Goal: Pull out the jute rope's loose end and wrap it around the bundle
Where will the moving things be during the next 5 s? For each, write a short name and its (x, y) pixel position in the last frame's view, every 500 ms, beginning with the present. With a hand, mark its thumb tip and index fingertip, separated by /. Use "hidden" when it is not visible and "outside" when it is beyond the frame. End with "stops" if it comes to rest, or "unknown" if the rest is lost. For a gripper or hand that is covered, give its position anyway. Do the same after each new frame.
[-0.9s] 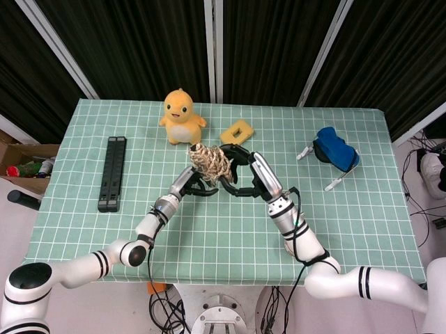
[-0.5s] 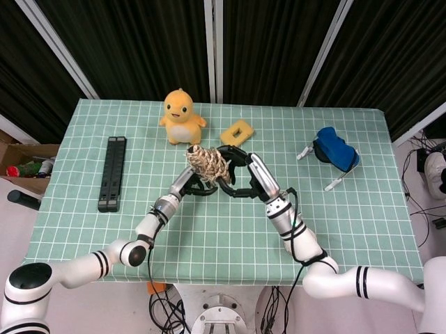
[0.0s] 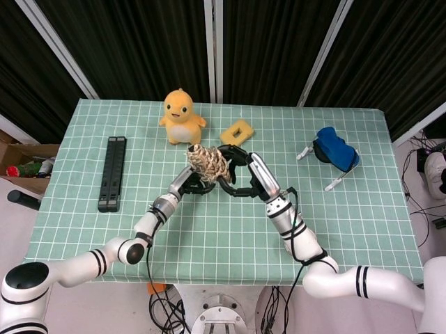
jute rope bundle: (208, 163) (210, 162) (212, 163) (219, 163) (227, 162) (235, 158) (241, 149) (241, 146) (228, 153) (217, 157) (207, 160)
left robot hand: (215, 184)/(212, 177) (212, 182)/(210, 177) (209, 181)/(207, 176) (202, 179)/(200, 173) (188, 173)/(185, 166) (175, 171)/(174, 165) (158, 172)/(157, 167) (149, 177)/(147, 172) (156, 183)/(154, 177) (168, 183)/(166, 177) (186, 173)/(184, 168)
right robot hand: (220, 178)/(214, 152) (222, 177)/(217, 151) (223, 178)/(218, 152) (229, 179)/(224, 152) (237, 178)/(233, 152) (244, 173)/(240, 148) (250, 164)/(247, 141) (250, 160)/(247, 139) (237, 165)/(233, 145) (225, 168)/(222, 149) (215, 172)/(211, 153)

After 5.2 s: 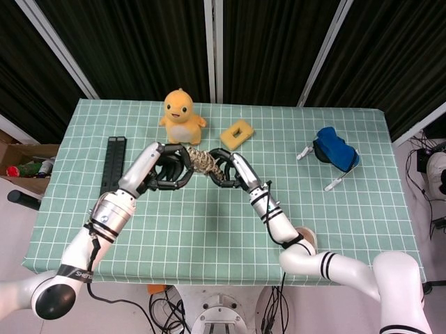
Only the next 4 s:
jute rope bundle: (203, 162) (195, 174) (188, 183) (187, 191) (187, 196) (189, 197) (196, 189) (199, 186) (203, 182)
left robot hand: (192, 170)/(190, 166) (210, 161)/(208, 155) (215, 147)/(212, 143) (205, 134)/(202, 130) (194, 136)/(191, 131) (184, 145)/(180, 140) (176, 156)/(174, 152) (175, 157)/(171, 150) (169, 145)/(156, 125)
right robot hand: (211, 173)/(208, 154) (201, 183)/(200, 164) (196, 193)/(196, 174) (196, 201)/(193, 180) (197, 207)/(195, 186) (199, 209)/(196, 186) (205, 203)/(200, 180) (208, 199)/(203, 177) (213, 196)/(208, 173)

